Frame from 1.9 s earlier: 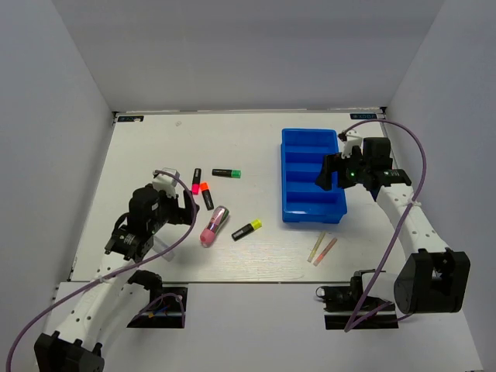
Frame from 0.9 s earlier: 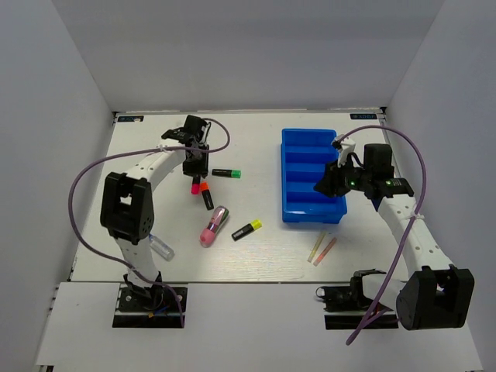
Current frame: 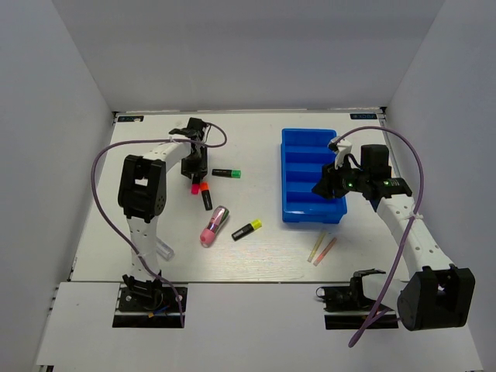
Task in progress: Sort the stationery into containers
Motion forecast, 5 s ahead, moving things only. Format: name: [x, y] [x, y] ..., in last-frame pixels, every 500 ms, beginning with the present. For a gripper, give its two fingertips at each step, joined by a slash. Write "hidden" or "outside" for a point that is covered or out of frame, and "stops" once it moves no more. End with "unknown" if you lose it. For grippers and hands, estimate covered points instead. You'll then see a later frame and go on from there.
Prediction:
pink-capped black highlighter: [196, 181] [196, 181] [209, 150] [288, 135] [319, 124] hidden hidden [305, 150] [305, 150] hidden [305, 150]
robot's left gripper: [191, 178]/[202, 178] [193, 177]/[199, 177] [209, 144]/[215, 143] [289, 128]/[294, 126] [316, 117]/[322, 117] [307, 119]/[314, 120] [297, 126]/[303, 126] [298, 130]/[298, 130] [201, 152]/[221, 145] [153, 215]/[178, 208] [147, 215]/[171, 206]
robot's right gripper: [312, 189]/[320, 185] [309, 191]/[323, 183] [309, 191]/[324, 182] [318, 189]/[318, 189] [320, 186]/[320, 186] [322, 186]/[322, 186] [324, 186]/[324, 186] [324, 186]/[324, 186] [306, 194]/[312, 186] [236, 167]/[239, 150] [226, 175]/[230, 157]

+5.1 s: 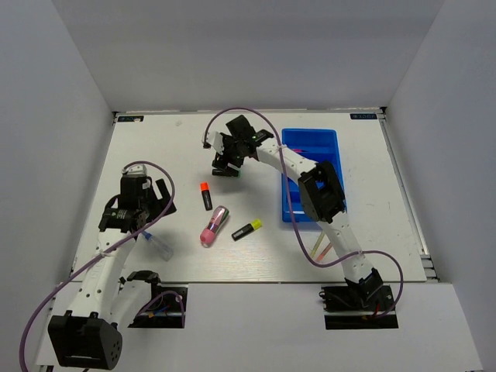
green-capped black highlighter: [226, 173] [226, 173] [226, 175] [226, 176] [226, 175] [227, 177] [238, 183] [255, 152] [294, 144] [309, 140] [309, 142]
robot's left gripper: [147, 214]/[171, 205] [147, 214]/[171, 205] [147, 214]/[172, 205] [147, 214]/[171, 205] [147, 214]/[171, 205] [147, 214]/[172, 205] [150, 214]/[174, 205] [164, 211]/[186, 203] [187, 197]/[197, 193] [194, 199]/[210, 192] [196, 197]/[214, 191]
robot's right gripper: [225, 173]/[229, 155] [226, 178]/[229, 161] [230, 189]/[231, 175] [230, 189]/[233, 177] [228, 182]/[231, 175] [231, 181]/[233, 176] [241, 191]/[243, 186] [256, 158]/[259, 152] [306, 145]/[309, 140] [312, 146]/[314, 139] [312, 147]/[315, 129]

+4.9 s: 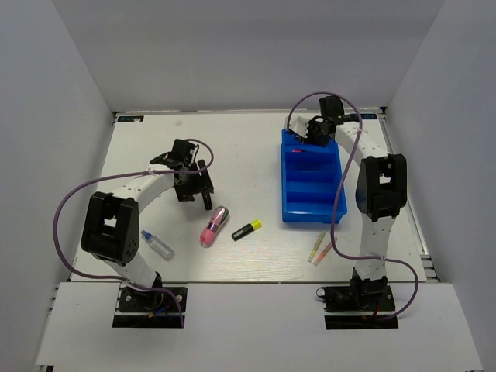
orange-capped black highlighter: [206, 196] [206, 196] [208, 193] [214, 175] [273, 133] [312, 124] [305, 122] [300, 133] [299, 140] stops
robot's left gripper: [195, 199]/[213, 192] [198, 200]/[214, 196] [205, 199]/[212, 198] [210, 182]/[217, 181] [271, 131]/[277, 130] [312, 127]/[318, 127] [301, 122]/[307, 124] [293, 133]/[305, 137] [295, 137]/[298, 138] [207, 166]/[207, 166] [148, 220]/[172, 211]
robot's right gripper: [313, 142]/[314, 136] [313, 145]/[317, 134] [312, 147]/[319, 136] [312, 173]/[322, 156] [321, 172]/[323, 170] [326, 178]/[327, 178] [329, 179]/[331, 178] [325, 184]/[337, 174] [321, 190]/[329, 180] [291, 229]/[283, 208] [261, 230]/[250, 212]

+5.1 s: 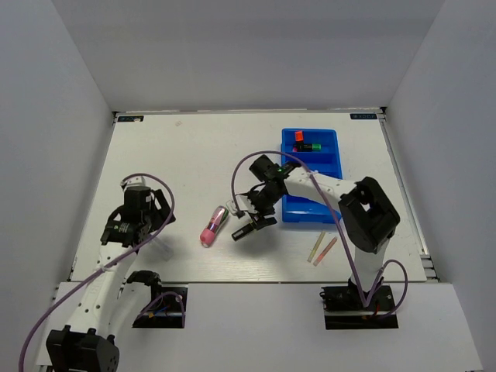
yellow-capped black highlighter: [246, 229] [246, 229] [246, 229] [246, 229] [246, 229] hidden hidden hidden hidden [312, 148] [313, 148]
robot's left gripper: [146, 224]/[170, 214] [143, 223]/[166, 212] [138, 223]/[162, 211] [135, 223]/[159, 210] [134, 225]/[158, 212] [132, 235]/[155, 220] [141, 244]/[162, 226] [146, 249]/[166, 231] [148, 253]/[167, 234] [152, 257]/[168, 239] [159, 258]/[169, 245]
robot's right gripper: [257, 229]/[247, 212] [254, 232]/[246, 217] [250, 233]/[245, 221] [250, 233]/[246, 225] [250, 232]/[248, 227] [251, 206]/[250, 199] [294, 144]/[295, 138] [320, 136]/[322, 130] [321, 142]/[322, 133] [315, 145]/[316, 142] [306, 171]/[309, 165]

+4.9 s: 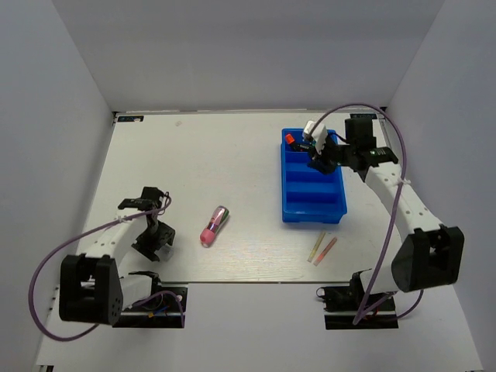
clear bottle with blue cap: [157, 245] [157, 245] [200, 169] [296, 139] [318, 139] [315, 137] [315, 148] [314, 160] [314, 166] [314, 166] hidden
robot's left gripper: [157, 259]/[169, 245] [162, 253]/[169, 246] [208, 170]/[218, 169] [288, 149]/[292, 154] [312, 145]/[316, 152] [309, 143]/[314, 150] [307, 149]/[311, 156] [305, 151]/[312, 161] [274, 137]/[282, 139] [162, 221]/[185, 214] [140, 221]/[164, 210]
robot's right gripper: [308, 164]/[310, 159] [304, 193]/[313, 174] [303, 192]/[308, 185] [320, 188]/[320, 188] [328, 189]/[328, 189] [328, 190]/[328, 189] [329, 189]/[329, 189] [329, 189]/[330, 188] [313, 213]/[317, 191] [269, 216]/[254, 196] [235, 213]/[216, 198]

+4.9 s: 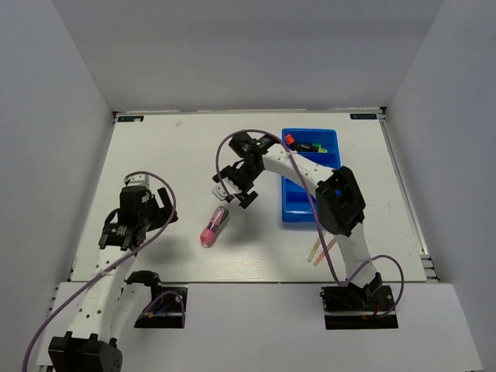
pink-capped tube of pens: [215, 226] [215, 226] [215, 225] [216, 186] hidden [314, 178] [313, 183] [311, 184] stops
robot's left gripper: [151, 219]/[174, 211] [128, 223]/[153, 210] [127, 223]/[151, 210] [127, 223]/[152, 210] [131, 224]/[156, 212] [135, 223]/[159, 211] [137, 224]/[161, 212] [205, 212]/[205, 212] [285, 239]/[292, 247] [318, 233]/[327, 242] [318, 228]/[328, 237]
robot's right gripper: [238, 205]/[220, 189] [231, 225]/[212, 213] [226, 223]/[216, 215] [223, 192]/[216, 178] [280, 161]/[279, 145] [321, 182]/[322, 168] [320, 190]/[320, 177] [319, 177]/[319, 177] [335, 177]/[335, 177] [347, 181]/[347, 181] [351, 181]/[351, 181]

